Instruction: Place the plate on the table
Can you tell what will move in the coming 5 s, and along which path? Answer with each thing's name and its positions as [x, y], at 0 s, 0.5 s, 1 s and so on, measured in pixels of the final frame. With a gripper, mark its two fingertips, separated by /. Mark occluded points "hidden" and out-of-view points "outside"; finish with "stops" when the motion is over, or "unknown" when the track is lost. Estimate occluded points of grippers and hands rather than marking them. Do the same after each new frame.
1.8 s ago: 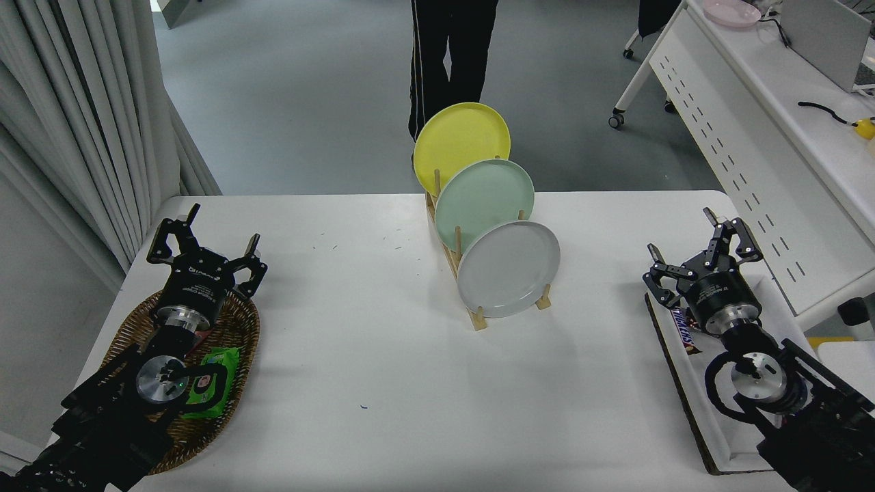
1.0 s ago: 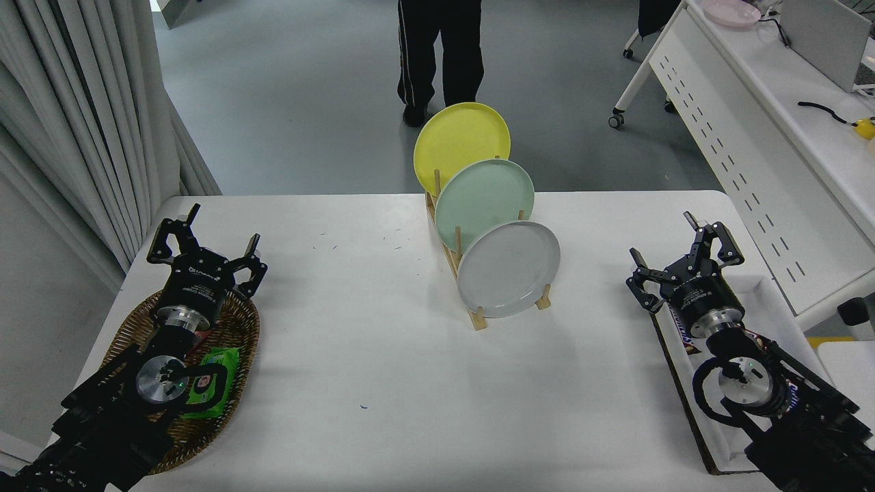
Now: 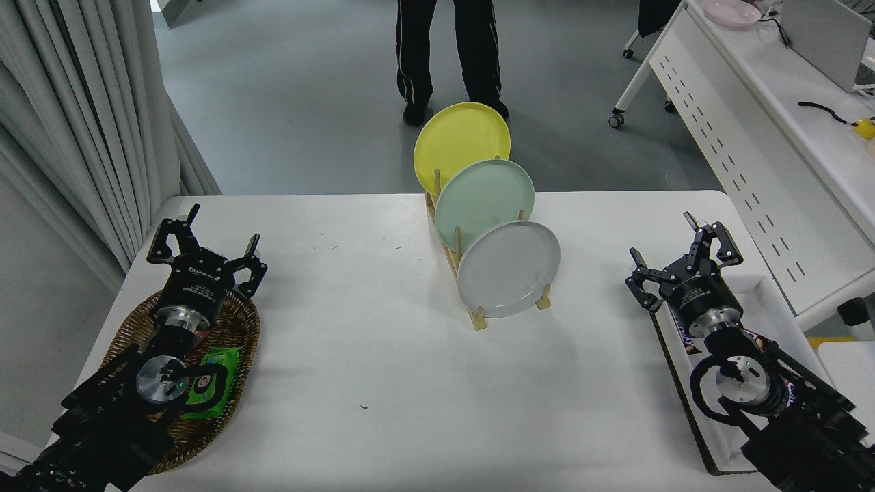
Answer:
robot's right gripper: [692, 215]/[641, 247] [681, 210]/[635, 247] [665, 198]/[631, 244] [634, 193]/[612, 247] [582, 198]/[572, 255] [547, 192]/[541, 248] [524, 191]/[518, 246] [520, 187]/[515, 242] [514, 197]/[512, 236] [517, 203]/[515, 231] [520, 201]/[518, 226]

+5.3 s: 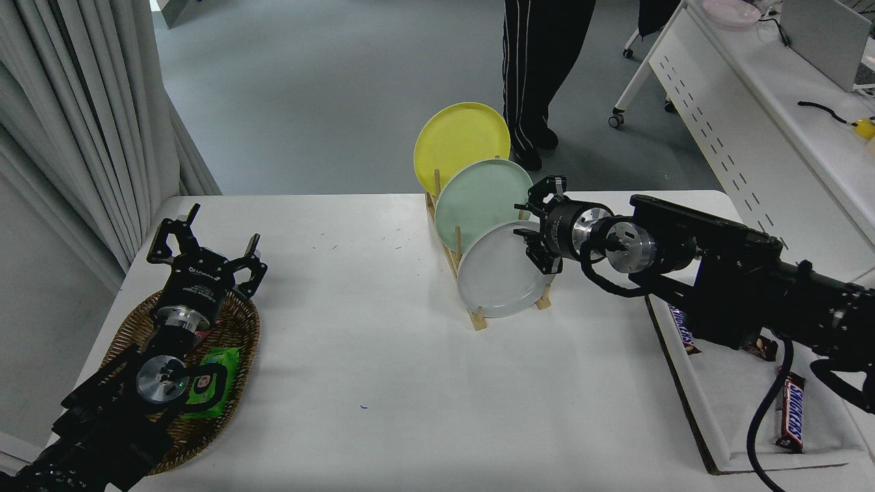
grey plate: [509, 269] [509, 269] [509, 269] [507, 268] [506, 265] [511, 229] [494, 193] [472, 241] [467, 322] [467, 371] [465, 405]
robot's right gripper: [524, 202]/[523, 224] [527, 204]/[526, 218] [525, 206]/[524, 215] [522, 212]/[522, 212] [518, 217]/[518, 217] [533, 168]/[533, 168] [525, 127]/[525, 127] [505, 167]/[505, 167] [513, 270]/[513, 270] [524, 349]/[524, 349] [518, 383]/[518, 383]

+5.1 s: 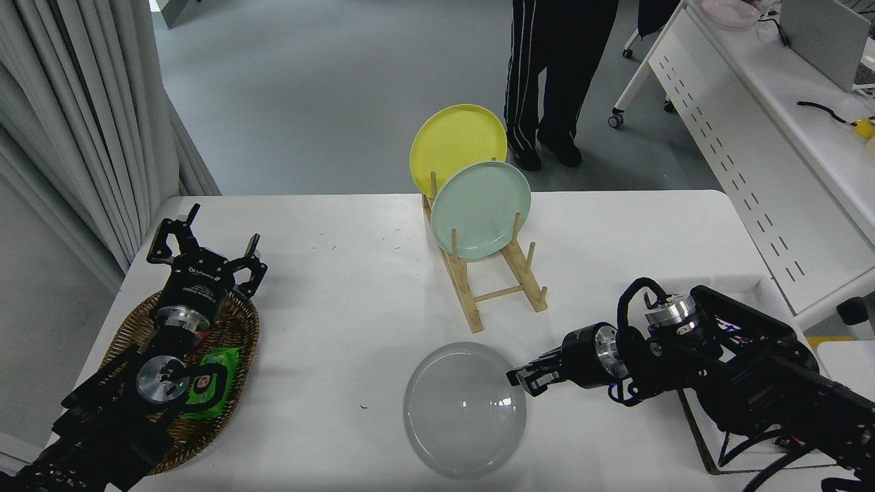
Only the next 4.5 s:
robot's right gripper: [517, 384]/[517, 384] [520, 382]/[520, 382] [520, 385]/[520, 385] [515, 386]/[515, 386] [537, 375]/[501, 395] [523, 354]/[488, 378] [502, 276]/[470, 309] [521, 184]/[486, 224] [625, 157]/[577, 189] [672, 191]/[619, 223]

